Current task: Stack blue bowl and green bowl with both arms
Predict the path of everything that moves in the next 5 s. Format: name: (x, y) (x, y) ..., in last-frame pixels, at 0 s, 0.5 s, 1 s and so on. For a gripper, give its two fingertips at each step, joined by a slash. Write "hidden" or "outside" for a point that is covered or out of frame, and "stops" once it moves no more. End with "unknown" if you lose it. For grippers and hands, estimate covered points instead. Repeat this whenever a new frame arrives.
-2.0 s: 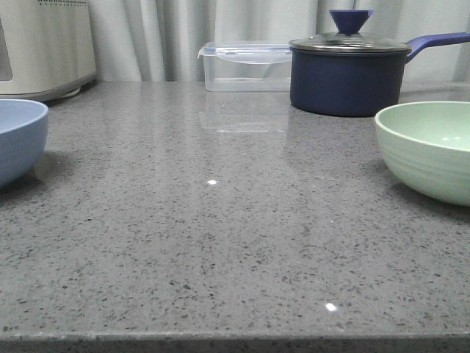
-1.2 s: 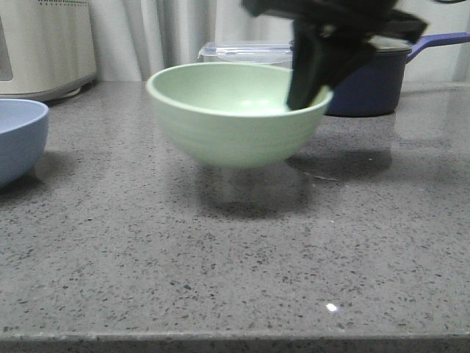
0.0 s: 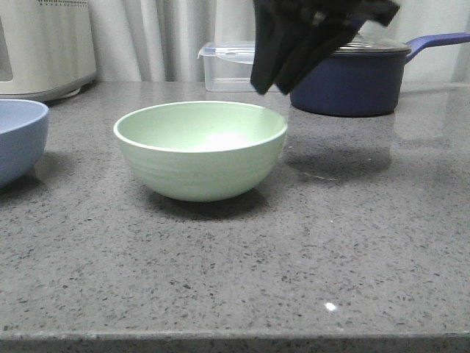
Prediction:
blue bowl: (7, 143) (7, 143) (7, 143) (7, 143) (7, 143) (7, 143) (7, 143) (7, 143) (8, 143) (12, 99) (62, 36)
robot's right gripper: (259, 79)/(280, 82) (311, 72)/(324, 74) (328, 134)/(328, 134) (310, 152)/(310, 152) (296, 151)/(296, 151) (291, 146)/(291, 146) stops

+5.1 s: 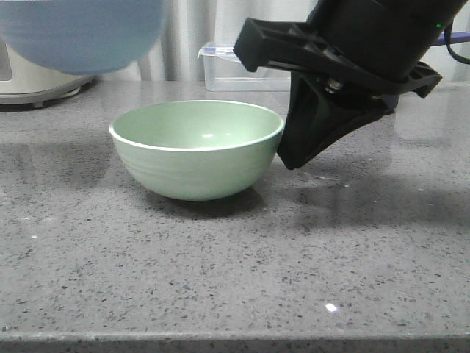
blue bowl: (78, 25) (169, 59) (190, 72) (189, 95) (189, 113) stops
robot's left gripper: outside (124, 18)/(126, 18) (147, 31)/(150, 30) (145, 34)/(148, 33) (135, 36)/(159, 29) (112, 1)/outside outside outside outside outside outside
robot's right gripper: (291, 146)/(291, 146) (291, 146)/(291, 146) (291, 146)/(291, 146) (291, 146)/(291, 146) (291, 146)/(291, 146) (291, 146)/(291, 146) (328, 106)/(328, 106) outside outside outside outside

